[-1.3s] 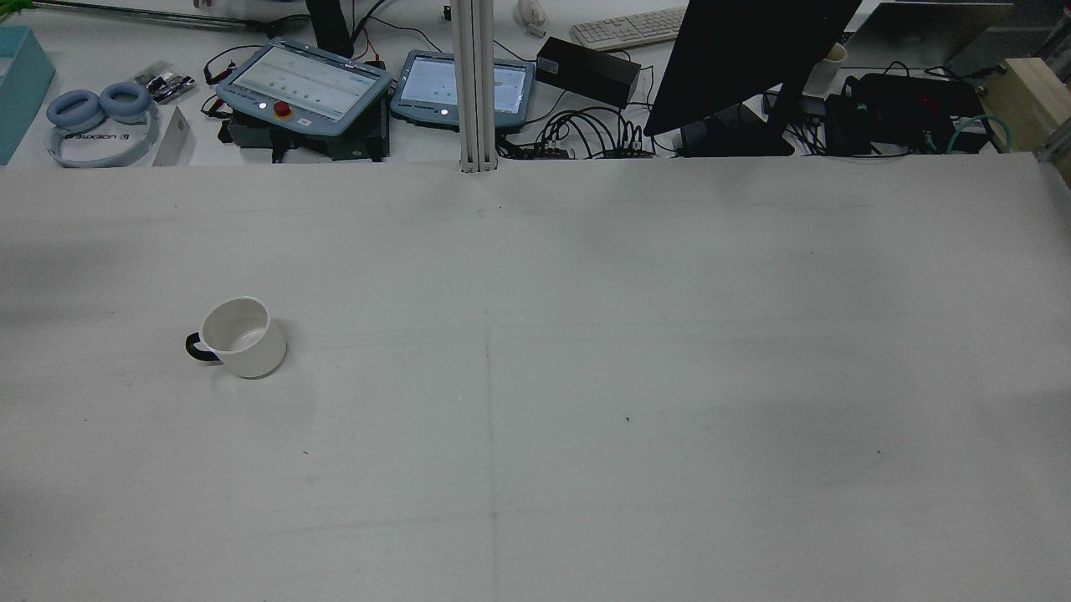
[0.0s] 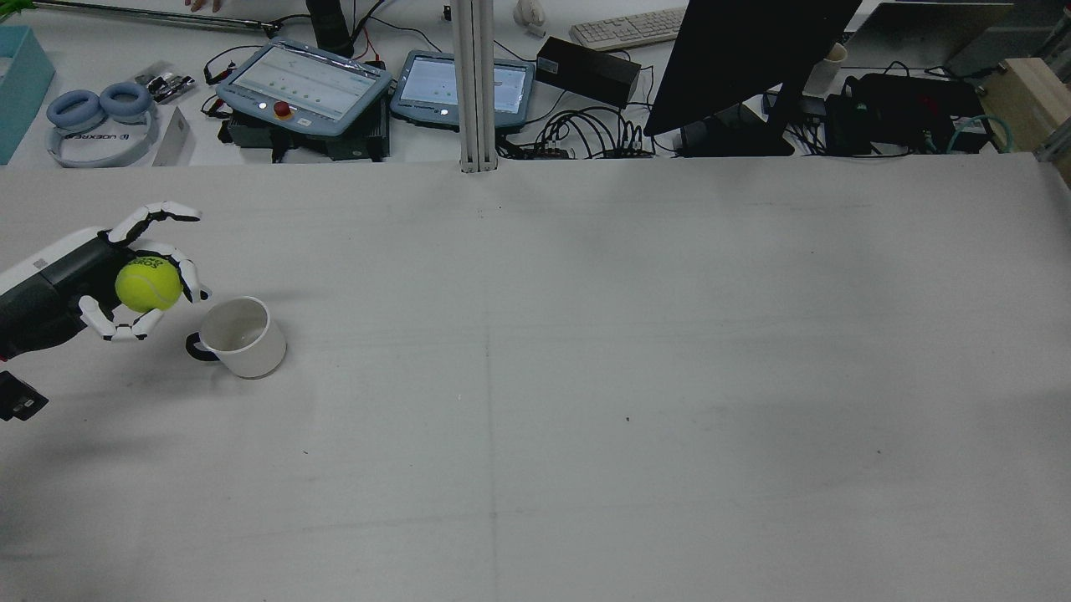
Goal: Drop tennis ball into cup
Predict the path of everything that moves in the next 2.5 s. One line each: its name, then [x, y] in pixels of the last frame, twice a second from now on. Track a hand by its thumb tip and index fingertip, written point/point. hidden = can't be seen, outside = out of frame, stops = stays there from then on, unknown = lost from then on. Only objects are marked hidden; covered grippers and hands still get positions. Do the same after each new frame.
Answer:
yellow tennis ball: [147, 286] [177, 284] [180, 283] [191, 285] [215, 310] [239, 336]
black and white robot hand: [161, 313]/[201, 217] [191, 307]/[229, 211] [202, 299]/[233, 202] [195, 286]/[225, 187] [150, 244]/[168, 144] [104, 202]/[112, 100]

